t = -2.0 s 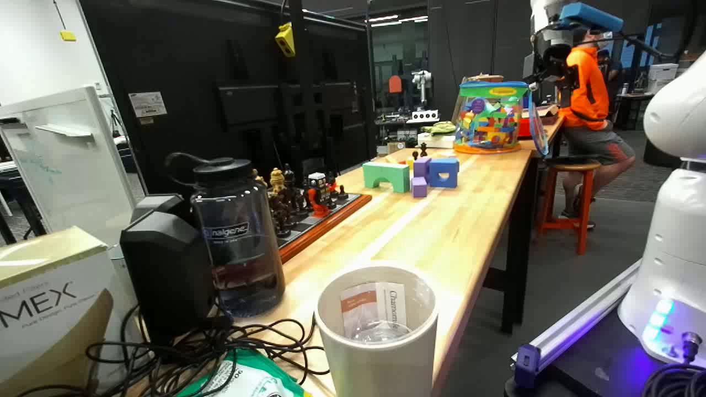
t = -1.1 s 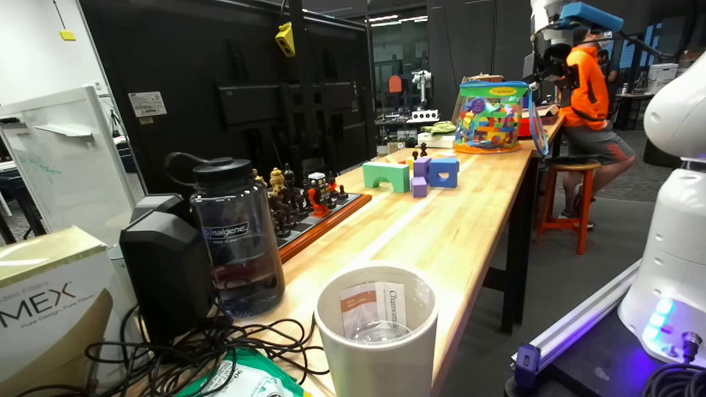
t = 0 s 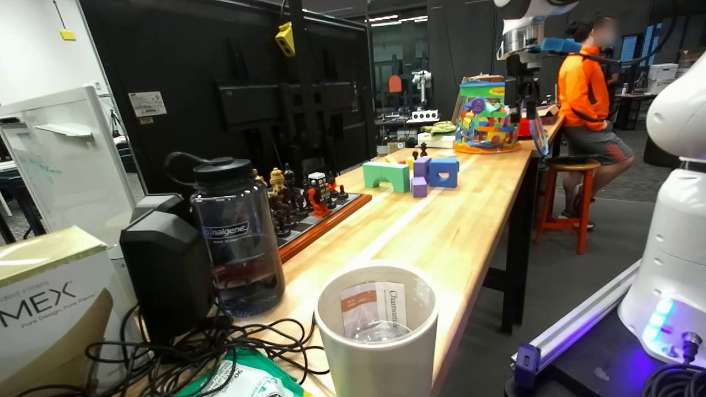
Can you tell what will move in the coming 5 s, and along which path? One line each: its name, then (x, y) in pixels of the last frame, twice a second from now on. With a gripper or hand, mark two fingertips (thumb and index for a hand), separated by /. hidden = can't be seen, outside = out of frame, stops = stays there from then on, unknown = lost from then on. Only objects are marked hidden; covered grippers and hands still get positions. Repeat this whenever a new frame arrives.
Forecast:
gripper: (531, 121)/(517, 124) (492, 126)/(485, 133) (485, 127)/(479, 135) (485, 127)/(479, 135) (477, 136)/(465, 139) (456, 140)/(434, 135) (457, 141)/(430, 137) (460, 146)/(433, 143) (472, 157)/(442, 154) (473, 166)/(444, 164) (488, 175)/(467, 179)

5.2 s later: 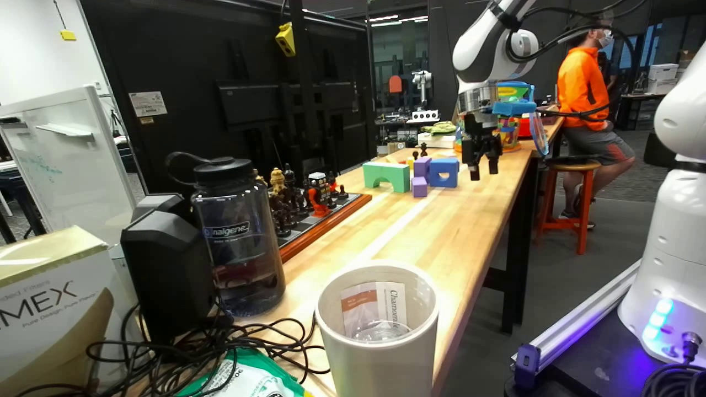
blue block with round hole: (443, 173) (443, 173) (443, 173) (443, 173) (443, 173) (443, 173) (443, 173) (445, 173) (453, 173) (469, 174) (477, 175)
gripper: (493, 175)/(477, 181) (489, 165)/(483, 175) (470, 162)/(466, 171) (465, 163)/(462, 172) (457, 159)/(454, 167) (452, 165)/(449, 173) (450, 170)/(448, 176) (452, 173)/(451, 176) (461, 174)/(459, 177) (477, 175)/(475, 178) (492, 182)/(490, 188)

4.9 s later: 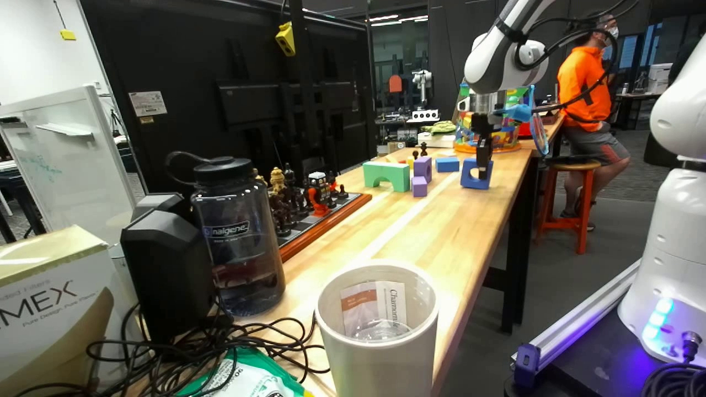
gripper: (485, 176)/(483, 180) (499, 184)/(497, 192) (503, 184)/(500, 193) (494, 170)/(492, 181) (484, 154)/(481, 165) (473, 150)/(467, 159) (461, 153)/(450, 160) (451, 164)/(432, 164) (453, 167)/(433, 166) (452, 175)/(428, 166) (437, 166)/(409, 153)

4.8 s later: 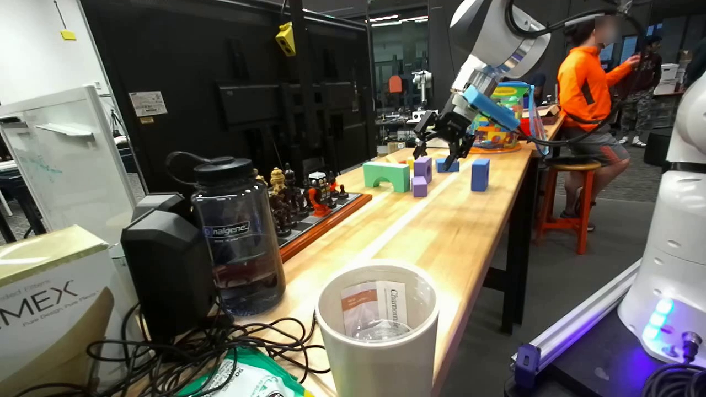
background person's hand: (638, 56)/(643, 57) (631, 40)/(635, 38) (640, 44)/(645, 41) (649, 50)/(657, 46) (635, 45)/(640, 41) (625, 42)/(628, 39) (627, 46)/(630, 43) (629, 50)/(633, 47) (635, 54)/(640, 51) (648, 66)/(654, 63) (640, 64)/(645, 61)
gripper: (443, 171)/(416, 159) (435, 161)/(404, 149) (447, 154)/(415, 145) (444, 148)/(411, 139) (455, 151)/(421, 145) (461, 144)/(426, 141) (445, 145)/(413, 143) (437, 149)/(408, 148) (443, 151)/(414, 151) (443, 157)/(415, 157) (441, 161)/(414, 161)

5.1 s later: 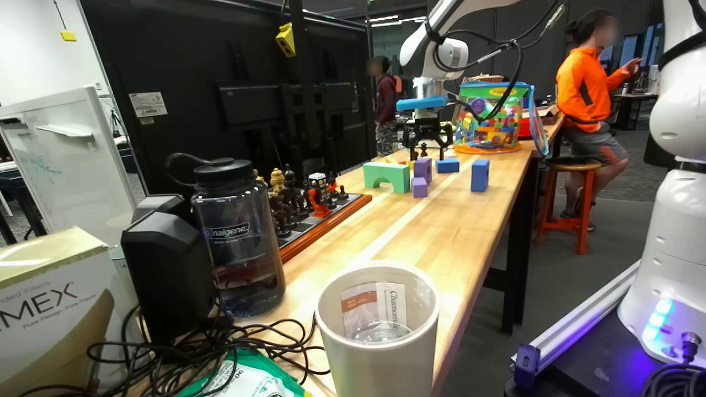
purple block with round hole: (422, 171) (425, 171) (425, 171) (430, 164) (448, 144) (468, 136) (480, 135) (488, 135) (488, 138) (485, 142) (484, 144)
background person's hand: (637, 63)/(641, 60) (630, 99)/(632, 103) outside outside outside outside outside outside outside outside outside
gripper: (441, 161)/(414, 161) (433, 164)/(421, 164) (432, 163)/(421, 163) (436, 158)/(424, 159) (457, 135)/(443, 137) (478, 124)/(463, 128) (492, 125)/(477, 128) (499, 124)/(483, 128) (499, 128)/(484, 131) (494, 132)/(479, 135) (491, 133)/(477, 136)

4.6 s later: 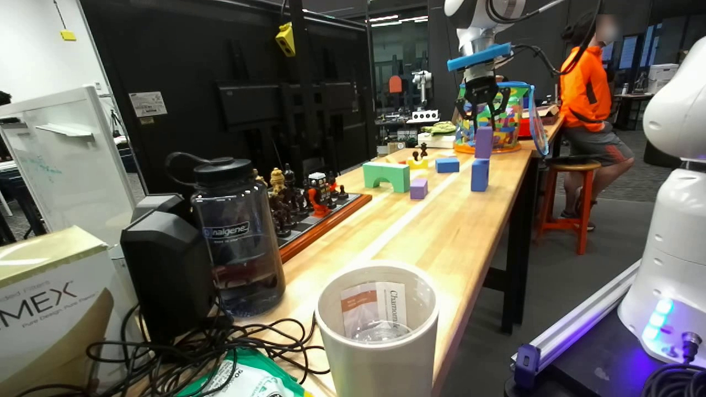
gripper: (493, 132)/(478, 135) (491, 133)/(477, 136) (492, 136)/(477, 139) (492, 137)/(477, 140) (498, 133)/(471, 139) (500, 127)/(466, 133) (491, 123)/(456, 130) (480, 133)/(445, 142) (465, 152)/(430, 159) (452, 172)/(419, 177) (440, 181)/(408, 183)

